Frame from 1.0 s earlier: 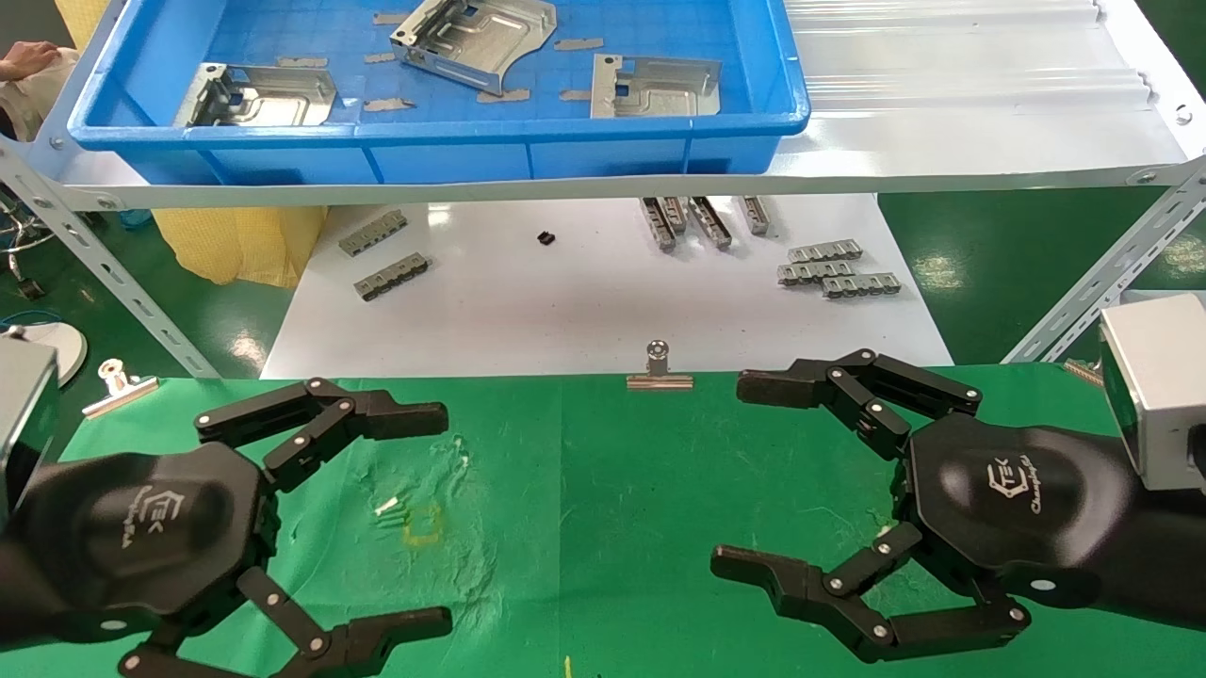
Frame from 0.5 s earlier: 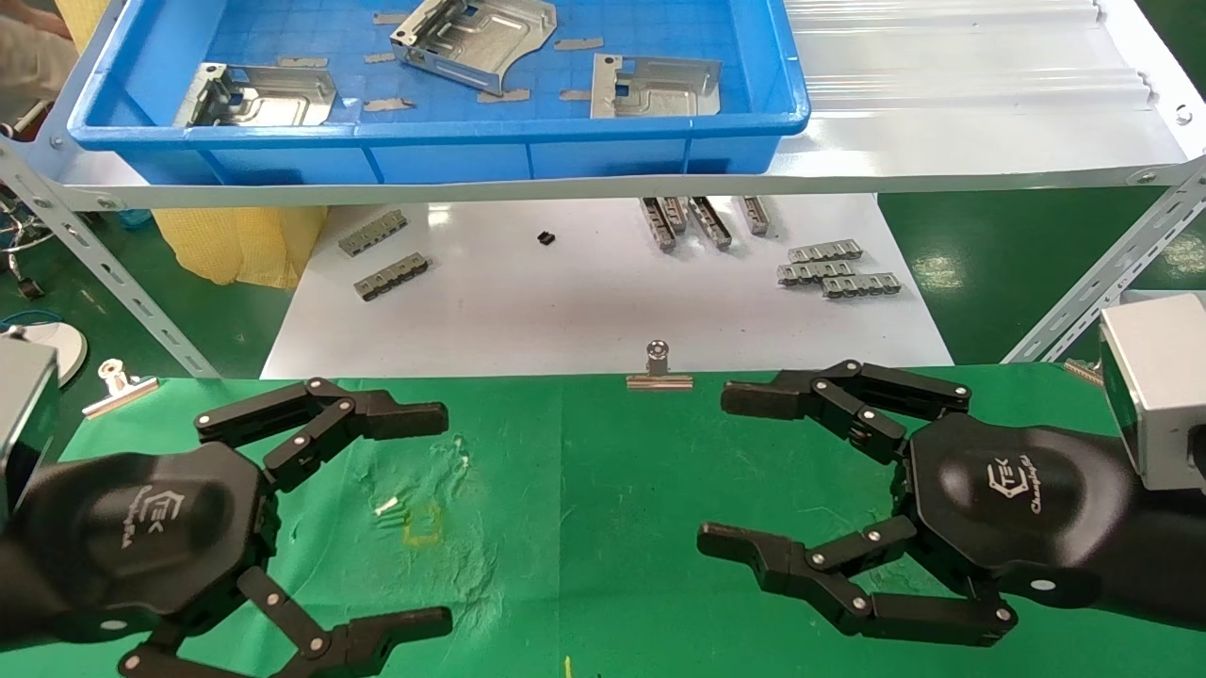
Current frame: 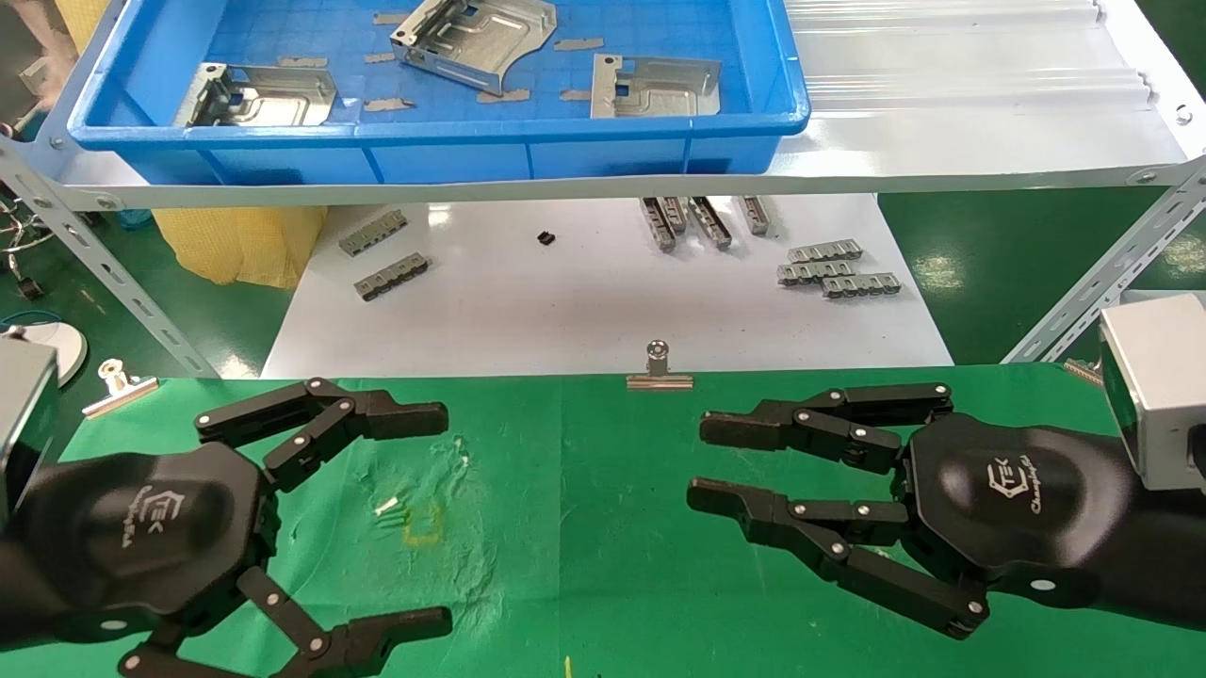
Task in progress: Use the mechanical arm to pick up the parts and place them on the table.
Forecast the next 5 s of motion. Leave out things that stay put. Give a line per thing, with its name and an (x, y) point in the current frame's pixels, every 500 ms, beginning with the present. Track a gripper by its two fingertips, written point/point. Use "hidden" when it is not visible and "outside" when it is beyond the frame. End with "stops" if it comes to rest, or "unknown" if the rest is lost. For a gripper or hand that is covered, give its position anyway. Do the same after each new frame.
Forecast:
stamped metal plate with curved cutout: (477, 38) (477, 38) (477, 38) (477, 38) (477, 38) (477, 38) (488, 40) (494, 23) (535, 13) (512, 176) (451, 436)
robot's left gripper: (453, 617)/(450, 446) (454, 617)/(450, 445) (486, 407)/(463, 270) (503, 9)/outside (461, 24)/outside (470, 35)/(413, 5) (472, 34)/(442, 18) outside outside (486, 124)/(481, 107) (441, 431)/(443, 415)
robot's right gripper: (789, 484)/(792, 421) (784, 460)/(785, 442) (784, 454)/(785, 447) (784, 454)/(785, 447) (784, 456)/(785, 445) (787, 476)/(789, 428) (801, 513)/(804, 402) (815, 534)/(817, 390) stops

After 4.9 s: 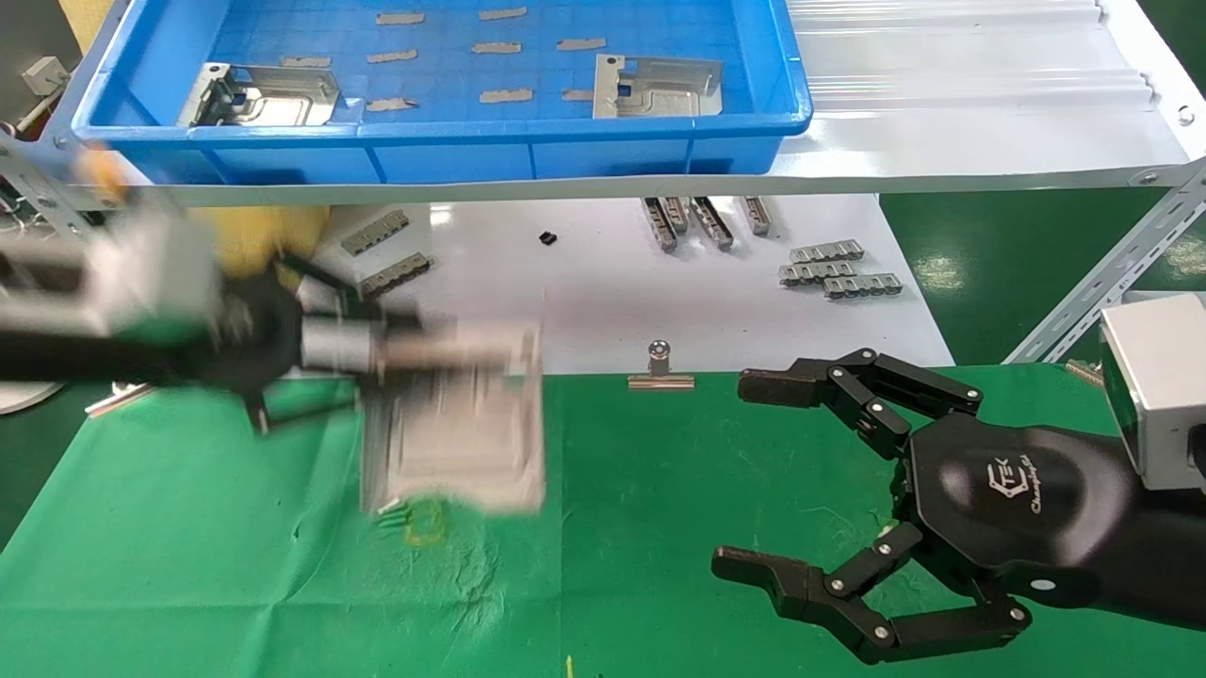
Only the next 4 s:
stamped metal plate with curved cutout: (454, 418) (437, 507) (426, 541) stops
robot's left gripper: (452, 385)/(452, 369) (436, 491)/(439, 477) (431, 475)/(432, 458) (437, 446)/(432, 409) (432, 438)/(415, 373) (442, 445)/(420, 362) (449, 453)/(428, 358) (451, 489)/(434, 374) (453, 587)/(446, 429)

